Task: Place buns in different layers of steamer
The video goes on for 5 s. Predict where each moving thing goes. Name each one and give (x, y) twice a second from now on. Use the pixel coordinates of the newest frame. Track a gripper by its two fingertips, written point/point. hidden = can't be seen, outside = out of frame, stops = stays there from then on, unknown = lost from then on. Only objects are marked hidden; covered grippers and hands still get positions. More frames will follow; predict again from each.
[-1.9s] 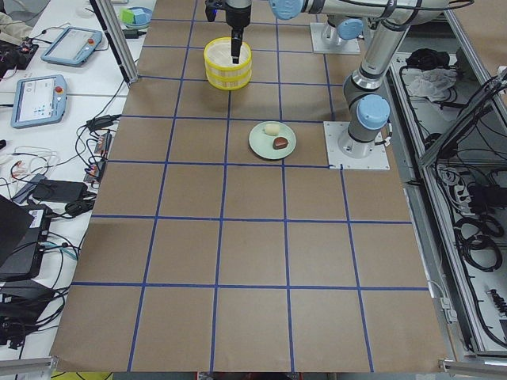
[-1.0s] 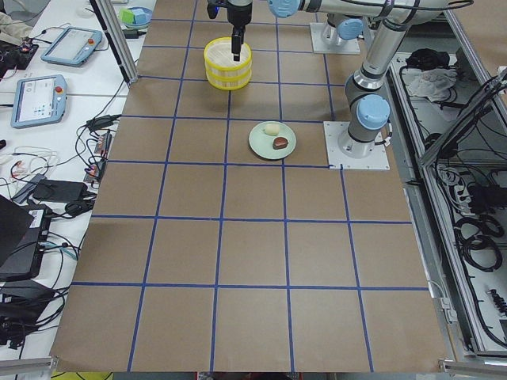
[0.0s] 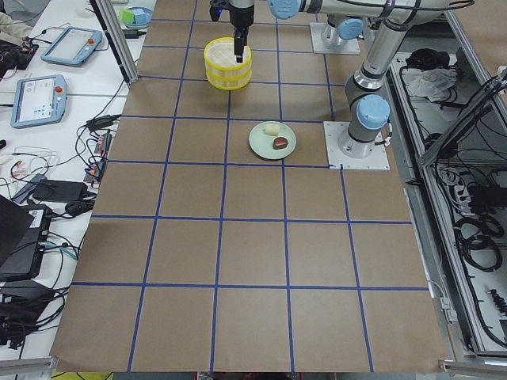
white bun: (272, 129) (272, 129) (272, 129) (272, 129) (272, 129) (272, 129) (272, 129) (272, 129) (264, 120) (253, 108) (245, 92)
yellow steamer layer: (227, 58) (227, 58) (227, 58) (227, 58) (227, 58) (227, 57) (227, 57) (227, 56) (228, 48) (229, 37) hidden
robot's left gripper: (240, 64)/(244, 48) (252, 87)/(256, 71) (262, 108)/(264, 91) (266, 119)/(267, 101) (266, 127)/(266, 110) (267, 132)/(268, 116) (271, 134)/(271, 118) (273, 135)/(273, 122) (270, 128)/(270, 125) (255, 114)/(255, 112) (242, 86)/(242, 84)
robot's right gripper: outside outside (228, 25)/(229, 15) (230, 39)/(232, 29) (231, 42)/(233, 32) (231, 45)/(233, 37) (231, 46)/(233, 41) (232, 44)/(233, 43) (232, 39)/(232, 38) (233, 28)/(233, 27) (232, 14)/(232, 13)

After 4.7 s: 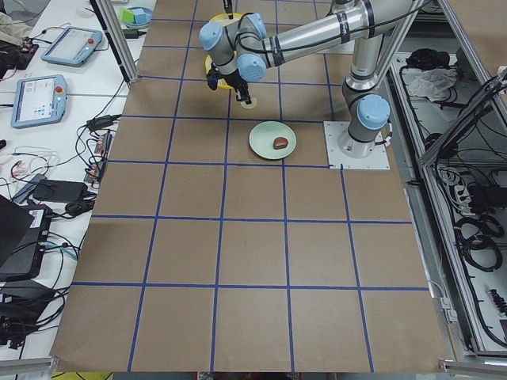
white bun: (249, 103) (242, 83) (235, 64) (231, 55) (231, 58) (230, 61) (231, 64) (233, 66) (236, 69) hidden hidden
yellow steamer layer: (229, 32) hidden hidden hidden hidden hidden (239, 17) hidden hidden (226, 48) (225, 51)
robot's left gripper: (249, 103)/(249, 102) (237, 74)/(237, 73) (232, 57)/(232, 55) (229, 57)/(229, 56) (232, 60)/(232, 55) (231, 62)/(230, 44) (227, 65)/(227, 48) (222, 74)/(221, 58) (228, 85)/(228, 70) (238, 102)/(236, 85) (260, 122)/(255, 105)
robot's right gripper: (232, 21)/(232, 20) (232, 10)/(232, 9) (233, 9)/(232, 8) (233, 9)/(233, 8) (233, 10)/(233, 9) (234, 10)/(233, 9) (234, 10)/(233, 9) (233, 13)/(232, 12) (233, 24)/(233, 23) (231, 38)/(232, 37) (228, 41)/(228, 40)

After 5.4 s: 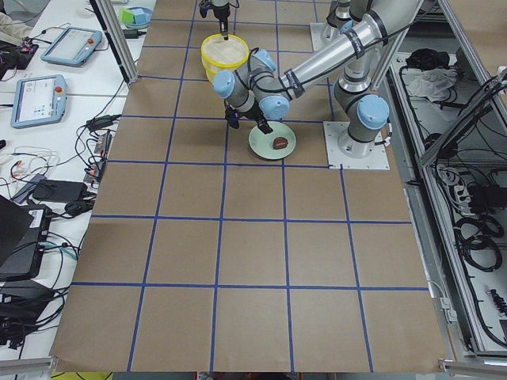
brown bun: (280, 142) (280, 142) (280, 142) hidden hidden hidden hidden (226, 56) hidden hidden (229, 58)
robot's left gripper: (272, 131)/(264, 115) (273, 137)/(266, 122) (278, 144)/(271, 129) (281, 147)/(274, 132) (282, 144)/(278, 136) (274, 136)/(273, 133) (248, 103)/(248, 101) (228, 64)/(227, 62) (227, 44)/(226, 42) (231, 48)/(228, 35) (232, 54)/(227, 34)
robot's right gripper: (227, 41)/(227, 40) (228, 44)/(228, 43) (228, 45)/(229, 43) (226, 40)/(227, 31) (233, 14)/(234, 4) outside outside outside outside stops

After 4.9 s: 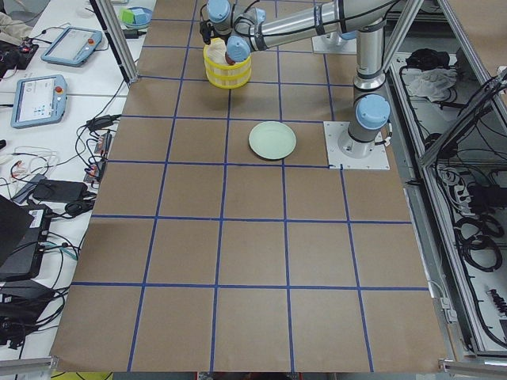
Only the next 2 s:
robot's left gripper: (232, 52)/(228, 32) (230, 58)/(227, 40) (226, 66)/(227, 51) (228, 68)/(229, 52) (234, 66)/(233, 49)

